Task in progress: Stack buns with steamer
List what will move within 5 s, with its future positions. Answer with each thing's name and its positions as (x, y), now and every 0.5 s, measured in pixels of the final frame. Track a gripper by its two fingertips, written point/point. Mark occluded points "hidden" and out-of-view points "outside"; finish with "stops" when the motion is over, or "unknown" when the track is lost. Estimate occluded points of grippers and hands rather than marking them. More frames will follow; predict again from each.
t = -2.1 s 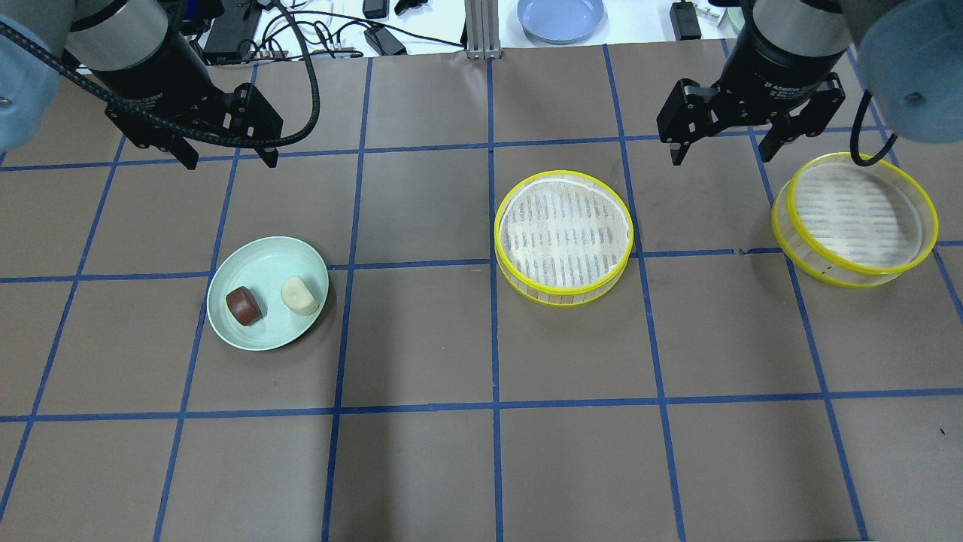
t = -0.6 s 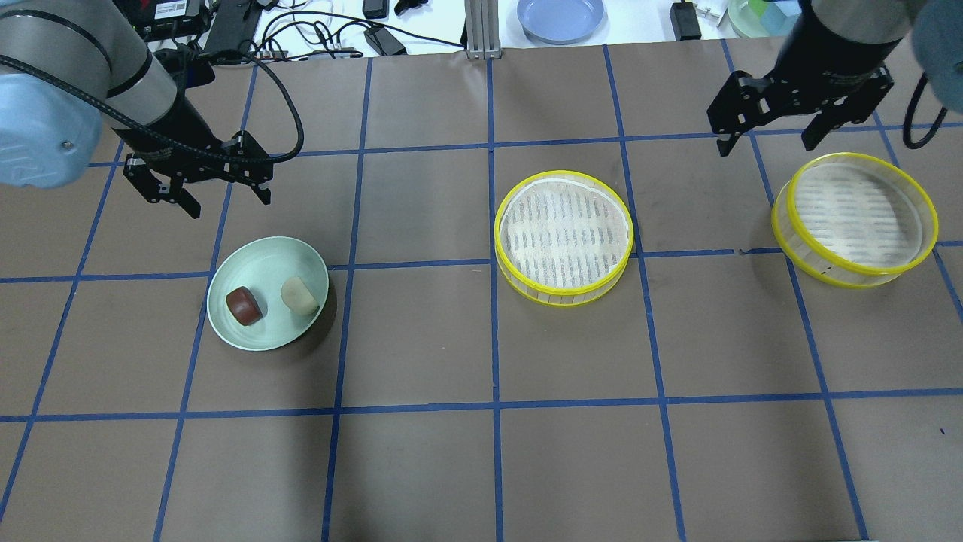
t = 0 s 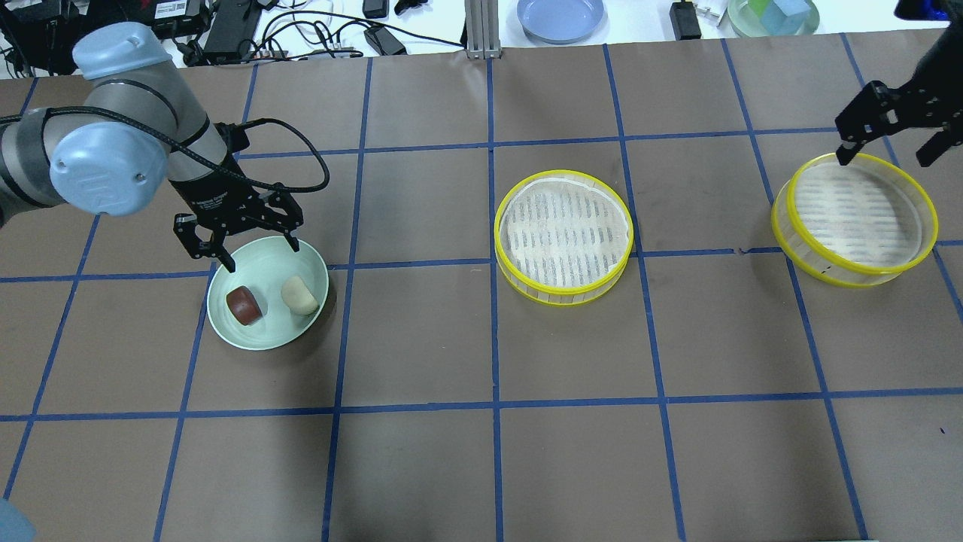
white bun: (299, 295) (299, 295) (299, 295) (300, 287) (300, 276) (331, 250) (454, 181) (509, 202) (519, 219) (549, 226) (563, 232)
yellow-rimmed steamer tray: (855, 220) (855, 220) (855, 220) (855, 220) (855, 220) (855, 220) (854, 220) (847, 219) (848, 214) (844, 203) (833, 192)
robot's left gripper: (237, 269)/(295, 250) (256, 292)/(311, 273) (269, 300)/(321, 281) (278, 306)/(318, 292) (292, 289)/(298, 286) (337, 217)/(342, 214) (451, 179)/(454, 176) (508, 202)/(512, 200) (507, 221)/(531, 206) (508, 228)/(552, 195) (506, 210)/(552, 176)
robot's right gripper: (844, 160)/(918, 162) (905, 186)/outside (915, 198)/outside (908, 199)/outside (903, 205)/(958, 203) (888, 207)/(936, 204) (886, 213)/(924, 210) (902, 212)/(908, 212) (913, 205)/(918, 205) (913, 193)/(918, 193) (895, 178)/(899, 178)

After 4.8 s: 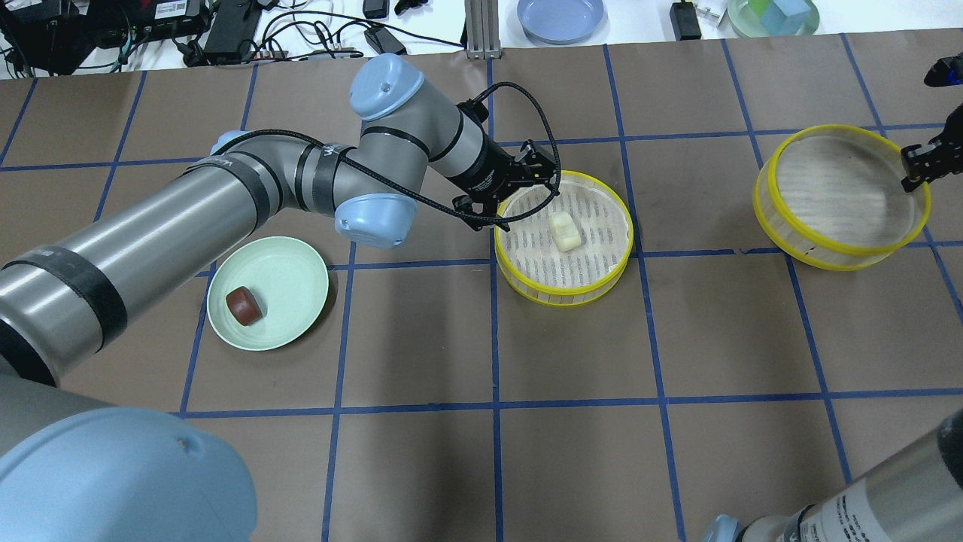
yellow-rimmed steamer tray: (841, 197) (811, 187) (726, 185) (656, 183) (560, 197) (560, 209) (564, 214) stops
robot's left gripper: (510, 225)/(555, 192) (468, 185)/(517, 157) (332, 165)/(385, 146) (244, 195)/(297, 176) (230, 237)/(283, 230) (226, 250)/(274, 258) (227, 256)/(265, 276) (225, 267)/(261, 288) (230, 277)/(265, 298) (237, 287)/(261, 302) (247, 288)/(250, 289)
robot's right gripper: (905, 187)/(910, 186) (863, 167)/(868, 166) (784, 171)/(788, 171) (689, 171)/(693, 170) (629, 191)/(634, 191) (627, 206)/(632, 206) (633, 209)/(638, 208) (634, 210)/(641, 210) (633, 213)/(641, 213) (626, 209)/(663, 207) (654, 173)/(723, 171)

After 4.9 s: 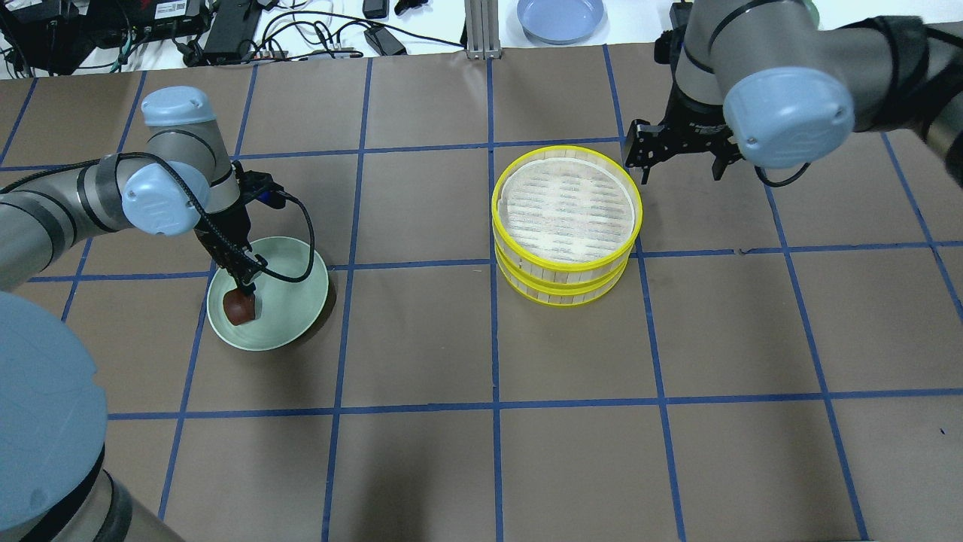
brown bun: (239, 306) (263, 255) (311, 203) (408, 161) (485, 163) (522, 210) (522, 220) stops
robot's left gripper: (247, 291)/(250, 293) (254, 247)/(257, 248) (303, 187)/(305, 187) (399, 140)/(401, 139) (485, 152)/(487, 151) (505, 185)/(520, 176) (466, 180)/(517, 154) (334, 157)/(392, 153) (201, 149)/(266, 152) (163, 166)/(236, 170) (180, 173)/(256, 177)
robot's right gripper: (643, 180)/(710, 177) (684, 155)/(762, 153) (687, 147)/(767, 143) (685, 145)/(764, 141) (687, 147)/(767, 142) (687, 148)/(767, 144) (687, 149)/(767, 144) (688, 150)/(768, 145) (688, 151)/(768, 146) (679, 151)/(758, 149) (679, 155)/(760, 155)

